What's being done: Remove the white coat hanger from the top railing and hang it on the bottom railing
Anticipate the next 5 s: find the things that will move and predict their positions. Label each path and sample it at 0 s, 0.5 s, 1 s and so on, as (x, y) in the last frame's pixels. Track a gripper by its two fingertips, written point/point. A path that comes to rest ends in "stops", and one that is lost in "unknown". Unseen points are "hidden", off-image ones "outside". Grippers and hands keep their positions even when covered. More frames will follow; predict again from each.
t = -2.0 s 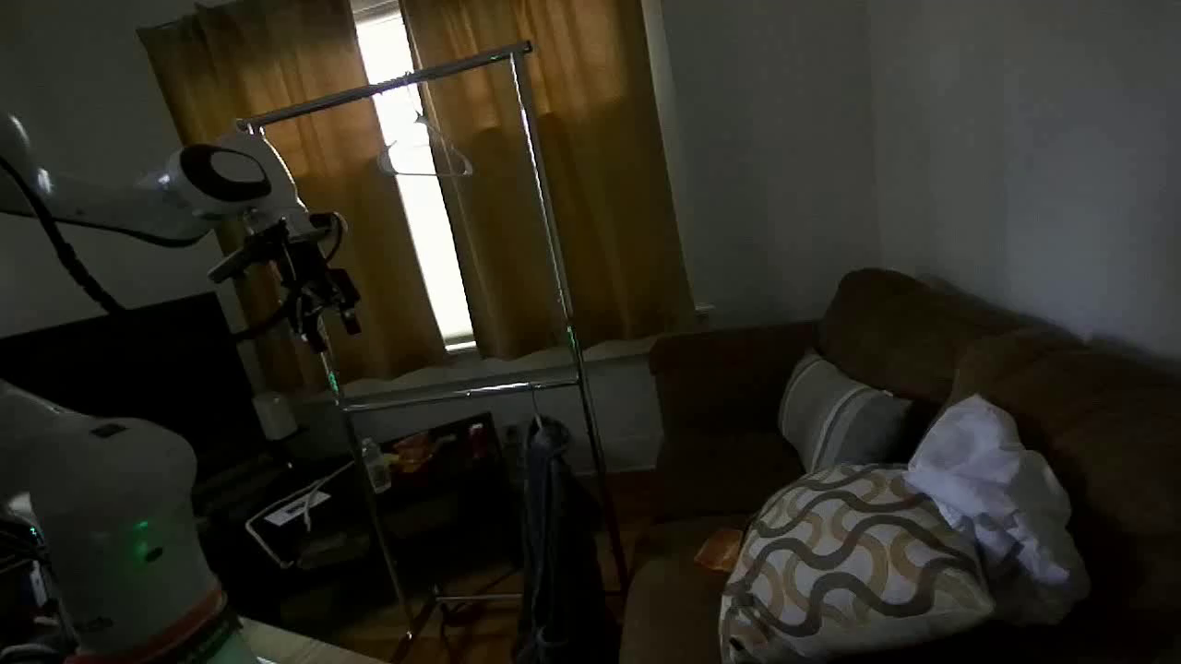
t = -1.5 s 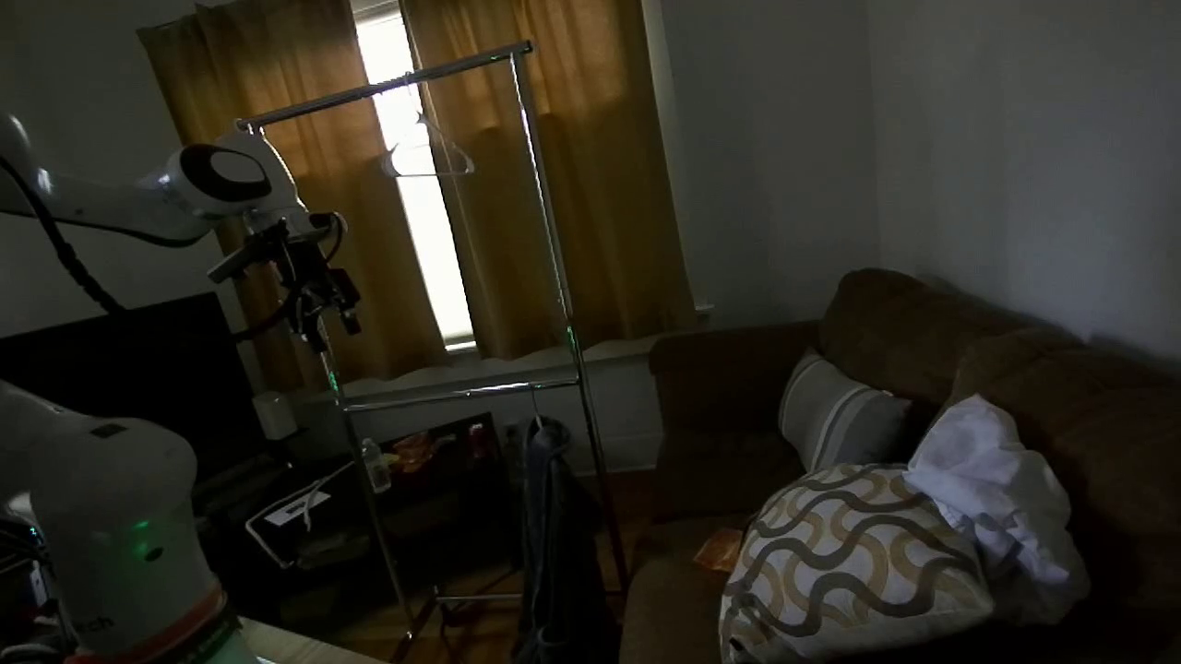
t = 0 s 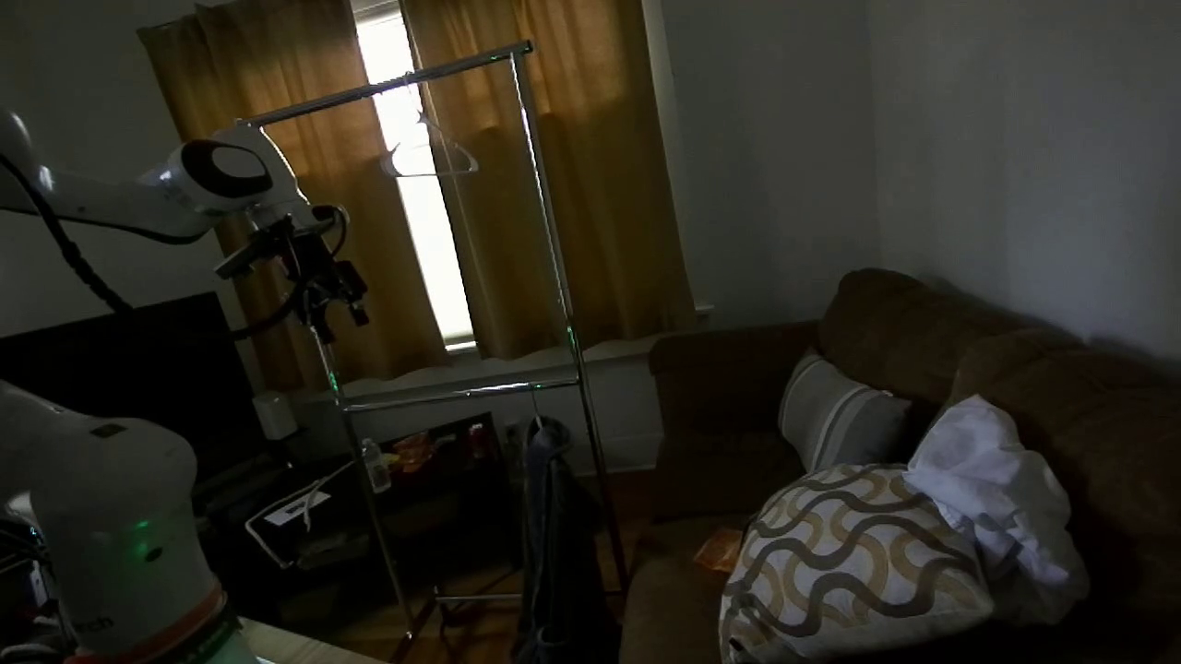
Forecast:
gripper: (365, 325)/(334, 343) (369, 317)/(338, 335) (369, 317)/(338, 335) (369, 317)/(338, 335) (370, 317)/(339, 335) (377, 310)/(347, 325) (380, 304)/(350, 321) (390, 199)/(366, 229) (401, 162)/(382, 195) (396, 150)/(377, 179) (397, 120)/(377, 145)

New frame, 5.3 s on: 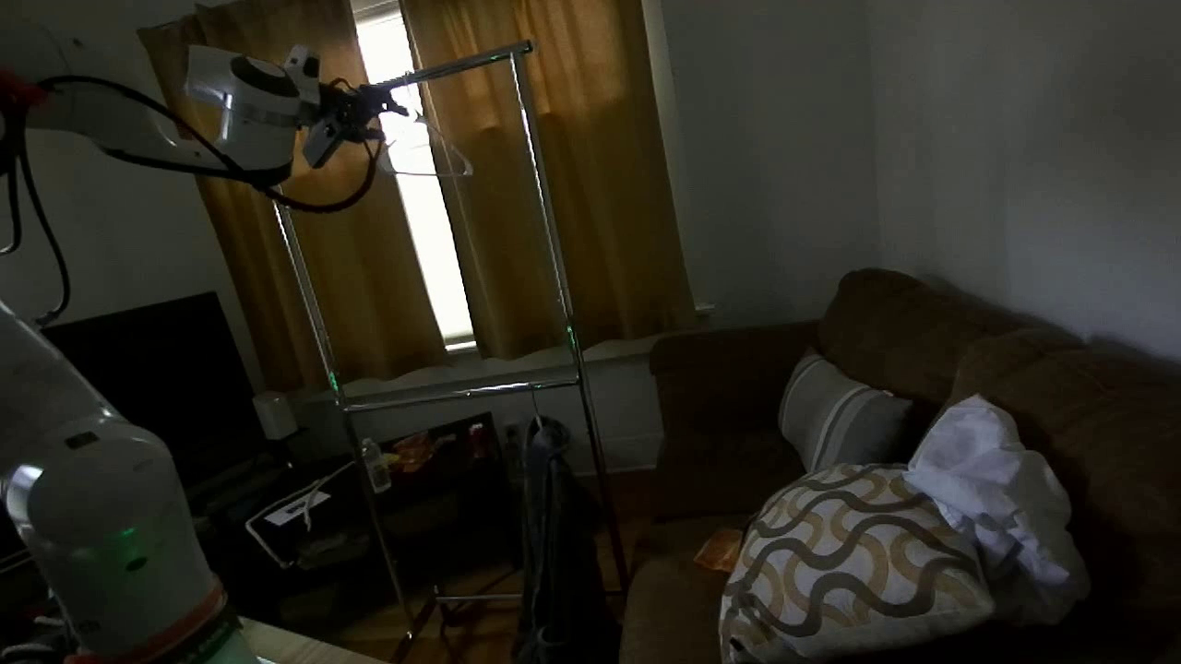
gripper: (407, 113)/(388, 136) (414, 113)/(393, 133) (421, 118)/(399, 133) (421, 128)/(411, 133) (420, 124)/(411, 129) (429, 114)/(407, 128) (435, 121)/(412, 134) (432, 121)/(408, 134) (427, 122)/(407, 130) (423, 127)/(418, 128) (421, 118)/(419, 119)

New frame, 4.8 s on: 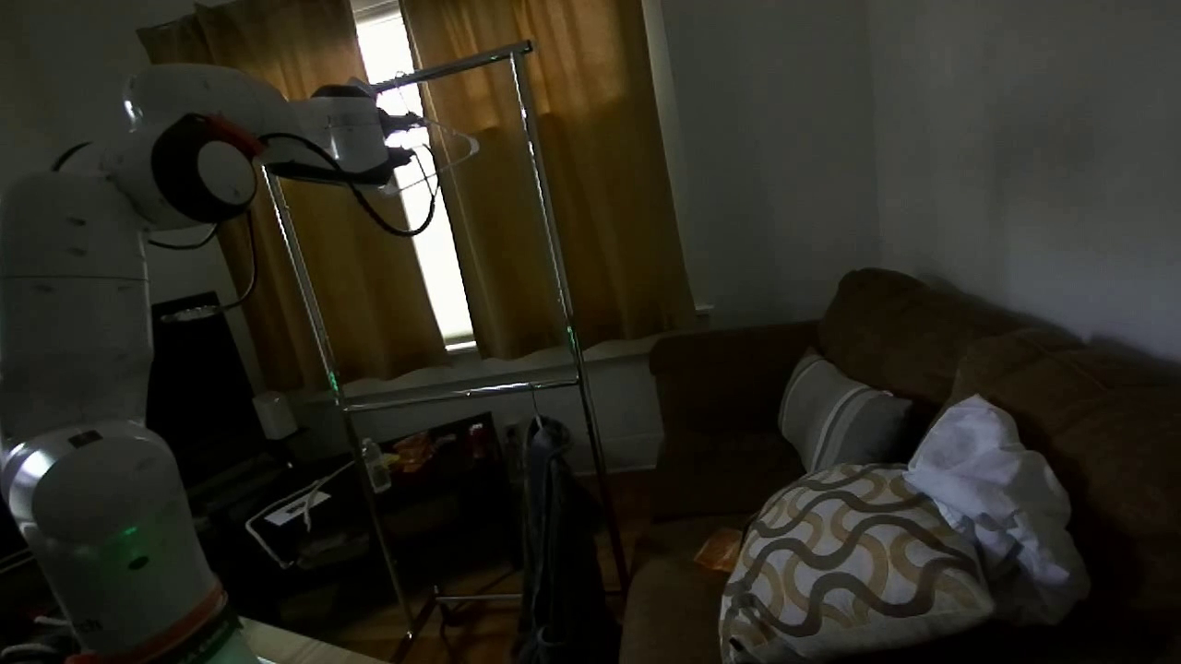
white coat hanger: (426, 144) (414, 127) (402, 127) (395, 153) (386, 177) (383, 204) (384, 234) (384, 237) (389, 280) (388, 311) (386, 341)
gripper: (422, 124)/(420, 125) (411, 102)/(409, 103) (398, 103)/(396, 104) (394, 129)/(392, 130) (390, 151)/(387, 152) (403, 190)/(401, 191) (405, 218)/(403, 218) (407, 220)/(404, 220) (416, 263)/(414, 263) (411, 302)/(409, 301) (414, 336)/(411, 336)

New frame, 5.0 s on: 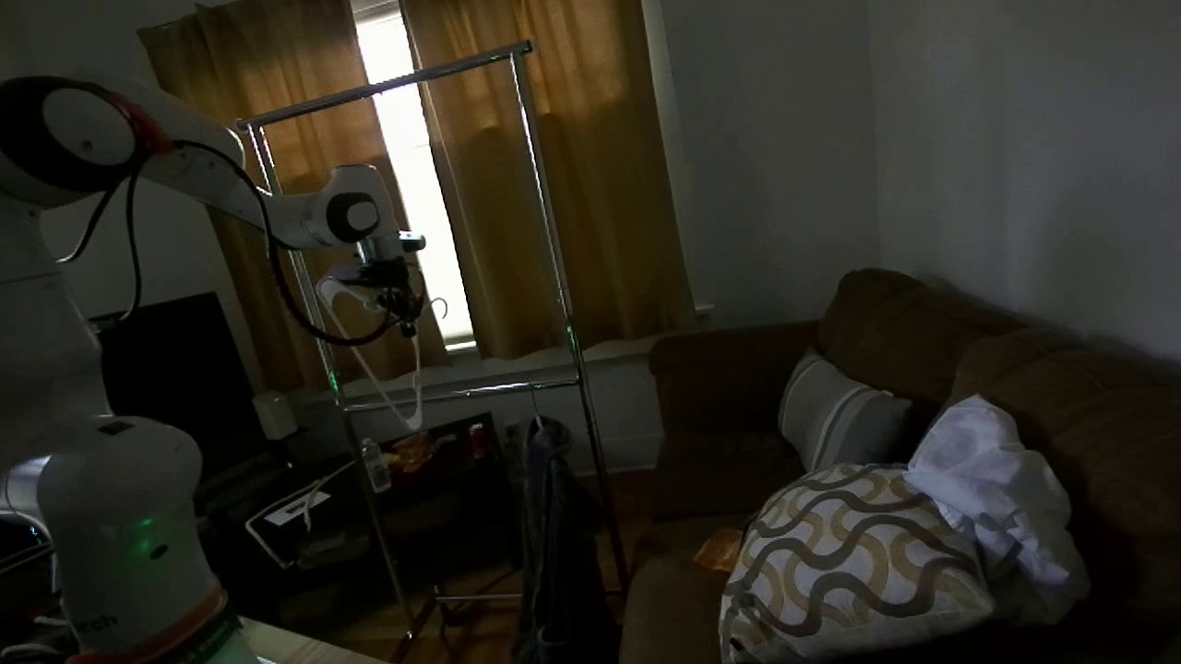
white coat hanger: (386, 341) (398, 362) (417, 376) (422, 381) (427, 386) (434, 392) (445, 402) (454, 409) (463, 414) (475, 425) (487, 443)
gripper: (414, 336)/(411, 336) (422, 362)/(419, 362) (438, 371)/(435, 371) (444, 381)/(442, 380) (445, 381)/(442, 381) (454, 391)/(452, 391) (462, 399)/(459, 399) (468, 407)/(466, 407) (475, 411)/(473, 411) (483, 415)/(474, 415) (491, 413)/(465, 413)

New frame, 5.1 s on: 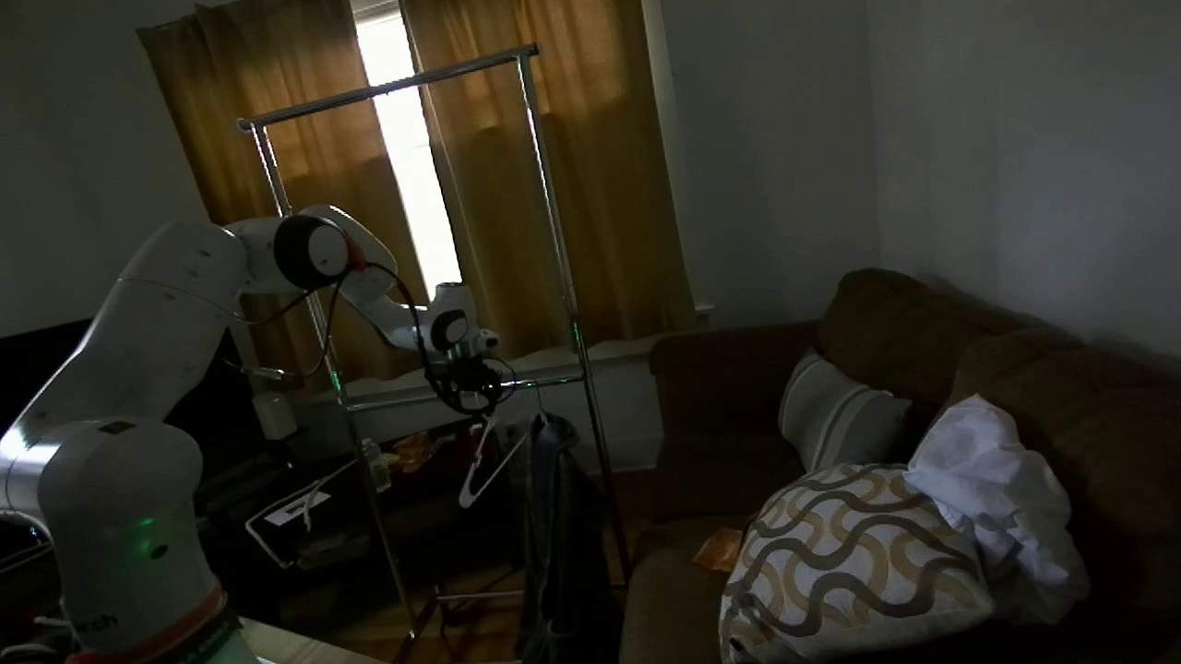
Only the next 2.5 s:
gripper: (493, 410)/(463, 410) (488, 395)/(456, 396) (478, 371)/(446, 373) (478, 342)/(446, 349) (467, 319)/(436, 327) unknown

